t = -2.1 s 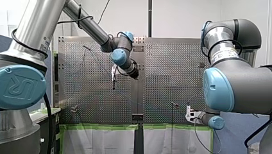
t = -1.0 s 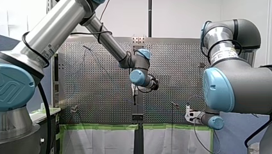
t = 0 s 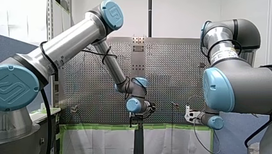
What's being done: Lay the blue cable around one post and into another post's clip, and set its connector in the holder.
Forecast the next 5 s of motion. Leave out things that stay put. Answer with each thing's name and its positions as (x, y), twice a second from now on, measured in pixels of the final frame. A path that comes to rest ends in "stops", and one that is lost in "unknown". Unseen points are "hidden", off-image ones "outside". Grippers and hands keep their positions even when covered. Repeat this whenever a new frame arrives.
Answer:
robot's left gripper: (154, 108) (156, 111) (154, 116) (151, 106) (149, 104) (150, 110) stops

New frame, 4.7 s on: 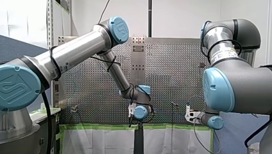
robot's left gripper: (151, 109) (150, 109) (154, 107) (158, 108) (160, 109) (157, 109) (156, 110) (155, 110) stops
robot's right gripper: (192, 114) (192, 114) (194, 114) (201, 115) stops

